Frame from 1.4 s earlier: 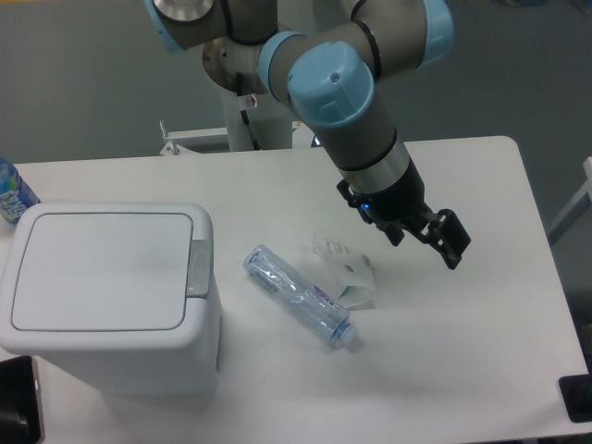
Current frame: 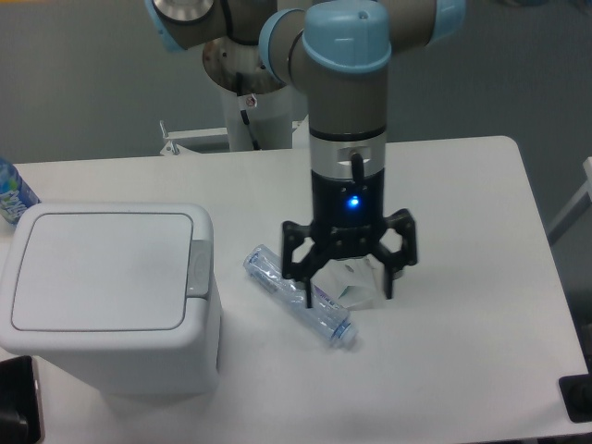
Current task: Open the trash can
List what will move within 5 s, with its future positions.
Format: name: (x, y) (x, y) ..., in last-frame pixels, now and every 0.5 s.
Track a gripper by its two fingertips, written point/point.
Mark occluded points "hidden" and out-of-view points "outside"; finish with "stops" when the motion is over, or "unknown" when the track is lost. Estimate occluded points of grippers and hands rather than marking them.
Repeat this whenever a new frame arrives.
white trash can lid: (103, 271) (103, 271) (103, 271) (103, 271) (103, 271) (103, 271) (103, 271) (103, 271) (49, 250) (18, 240) (15, 244)
gripper: (387, 295)/(314, 303) (313, 289)/(244, 300) (282, 276)/(214, 284) (280, 275)/(212, 282) (279, 276)/(212, 283) (280, 276)/(213, 284) (278, 278)/(211, 285) (278, 278)/(211, 285) (276, 277)/(211, 285) (277, 277)/(210, 284) (339, 269)/(268, 280)

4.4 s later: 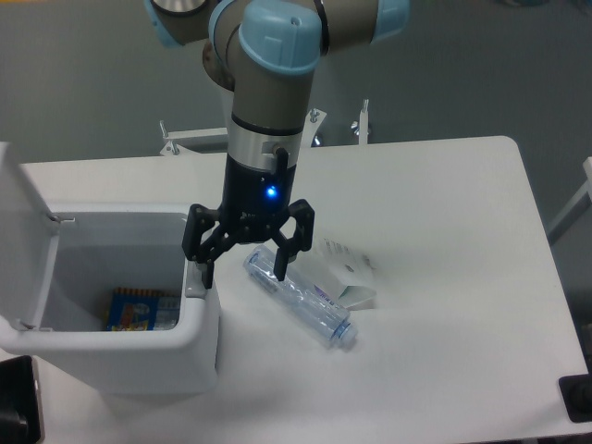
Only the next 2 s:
gripper: (276, 277)/(210, 285) (319, 272)/(247, 281) (445, 255)/(374, 280) (539, 216)/(463, 244) (558, 206)/(480, 224)

